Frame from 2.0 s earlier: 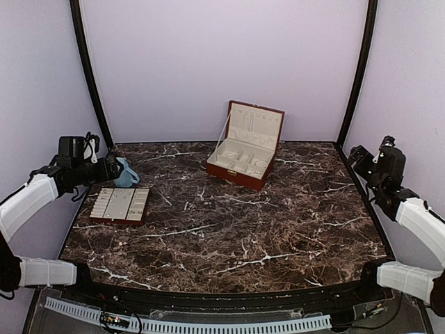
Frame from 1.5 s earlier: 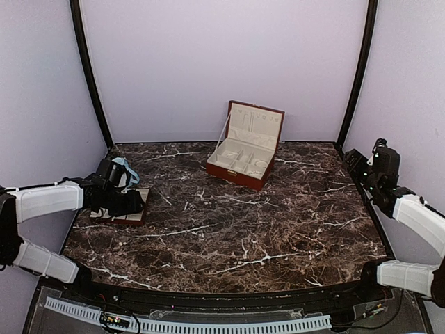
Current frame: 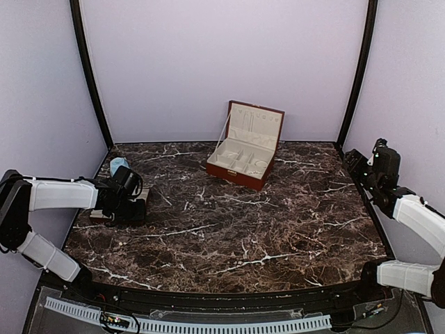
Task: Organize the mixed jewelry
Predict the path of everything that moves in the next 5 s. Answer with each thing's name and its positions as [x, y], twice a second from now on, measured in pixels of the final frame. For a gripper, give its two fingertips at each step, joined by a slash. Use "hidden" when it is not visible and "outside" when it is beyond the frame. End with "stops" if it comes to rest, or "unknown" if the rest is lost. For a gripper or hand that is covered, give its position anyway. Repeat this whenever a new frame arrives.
flat cream-lined jewelry tray: [120, 206] [121, 206] [125, 206] [140, 205] [165, 206] [190, 207] [206, 210] stops
robot's left gripper: [139, 217]/[143, 216] [141, 218]/[145, 217] [146, 217]/[148, 217] [161, 216]/[163, 216] [193, 219]/[194, 219] [212, 224]/[214, 224] [226, 231]/[228, 231] [222, 220]/[236, 224] [183, 183]/[201, 190] [146, 195]/[157, 198] [149, 214]/[157, 216]

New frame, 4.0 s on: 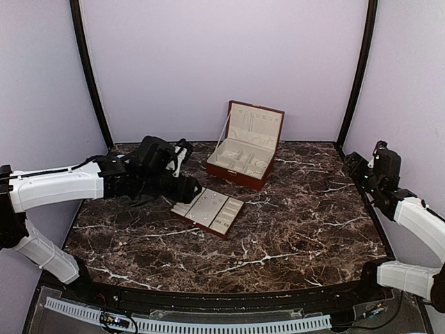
robot's left gripper: [183, 183]/[201, 190] [146, 195]/[157, 198] [149, 214]/[157, 216] [147, 220]/[152, 221] [144, 227]/[149, 228] [146, 227]/[150, 228] [147, 226]/[150, 227] [149, 227]/[153, 228] [151, 226]/[152, 226] [151, 220]/[151, 220] [148, 225]/[151, 225]
robot's right gripper: [347, 156]/[366, 171] [345, 156]/[364, 171] [344, 157]/[363, 171] [343, 158]/[362, 172] [343, 158]/[362, 172] [343, 158]/[362, 172] [343, 158]/[362, 172] [343, 159]/[361, 173] [343, 159]/[361, 173] [337, 155]/[356, 168] [330, 156]/[349, 168]

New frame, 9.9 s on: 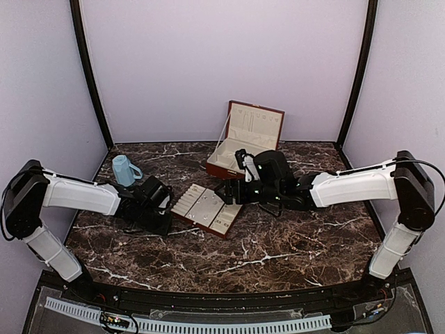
robot's left gripper: [166, 228]/[170, 229] [167, 229]/[172, 231] [169, 227]/[174, 229] [171, 229]/[175, 231] [171, 231]/[174, 233] [173, 232]/[174, 232] [174, 228]/[174, 228] [179, 214]/[180, 215] [188, 211]/[188, 211] [201, 213]/[201, 214] [206, 216]/[206, 217]
robot's right gripper: [215, 191]/[234, 190] [215, 191]/[234, 190] [215, 191]/[234, 190] [215, 191]/[234, 190] [215, 191]/[234, 190] [215, 191]/[234, 190] [217, 187]/[237, 187] [215, 183]/[234, 186] [209, 187]/[223, 191] [205, 194]/[215, 196] [205, 201]/[212, 203]

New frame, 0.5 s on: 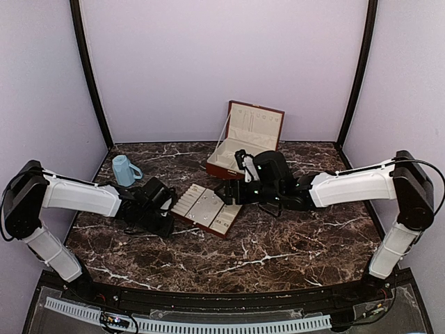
small thin metal ring: hidden hidden hidden hidden hidden hidden hidden hidden hidden [208, 220] [209, 229]
robot's left gripper: [168, 229]/[173, 231] [169, 227]/[174, 229] [171, 230]/[175, 231] [171, 231]/[174, 233] [173, 232]/[174, 232] [174, 226]/[175, 227] [180, 214]/[180, 214] [189, 211]/[189, 211] [202, 215]/[202, 215] [206, 216]/[207, 217] [207, 214]/[207, 214]
robot's right gripper: [215, 191]/[234, 190] [215, 191]/[234, 190] [215, 191]/[234, 190] [215, 191]/[234, 190] [215, 191]/[235, 190] [217, 187]/[237, 186] [215, 184]/[233, 186] [208, 188]/[222, 192] [205, 194]/[215, 196] [205, 202]/[212, 203] [205, 205]/[210, 205]

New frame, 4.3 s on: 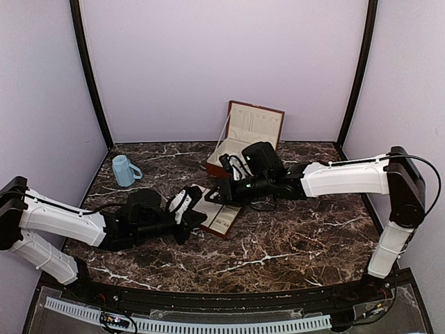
small thin metal ring: [208, 216] [209, 226] [210, 236] [211, 246] [211, 248] hidden hidden [211, 248] [211, 248] [211, 248] hidden
robot's left gripper: [205, 217]/[206, 217] [207, 215]/[208, 215] [206, 228]/[206, 229] [210, 250]/[210, 251] [212, 251]/[212, 252] [212, 247]/[218, 252] [200, 223]/[210, 231] [159, 175]/[173, 177] [140, 168]/[158, 172] stops
robot's right gripper: [205, 199]/[213, 201] [204, 205]/[210, 206] [217, 208]/[223, 209] [222, 204]/[228, 206] [223, 204]/[229, 206] [226, 207]/[233, 208] [227, 215]/[234, 216] [223, 234]/[233, 236] [221, 239]/[231, 242] [215, 240]/[224, 242] [210, 246]/[217, 247]

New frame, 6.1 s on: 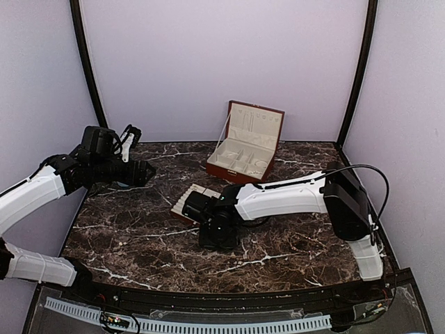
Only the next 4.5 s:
small thin metal ring: hidden hidden hidden hidden hidden hidden [214, 195] [214, 195] [213, 195] [207, 186]
robot's left gripper: [137, 167]/[155, 172] [135, 167]/[154, 172] [140, 172]/[158, 175] [179, 180]/[193, 182] [202, 193]/[210, 193] [209, 193]/[213, 192] [210, 194]/[213, 193] [211, 194]/[212, 194] [211, 196]/[211, 196] [206, 187]/[206, 187]
robot's right gripper: [213, 247]/[214, 247] [215, 244]/[215, 244] [211, 217]/[211, 217] [221, 197]/[221, 197] [219, 190]/[219, 190] [217, 190]/[217, 190] [215, 191]/[215, 191] [215, 191]/[215, 191] [216, 191]/[224, 189] [224, 175]/[239, 175]

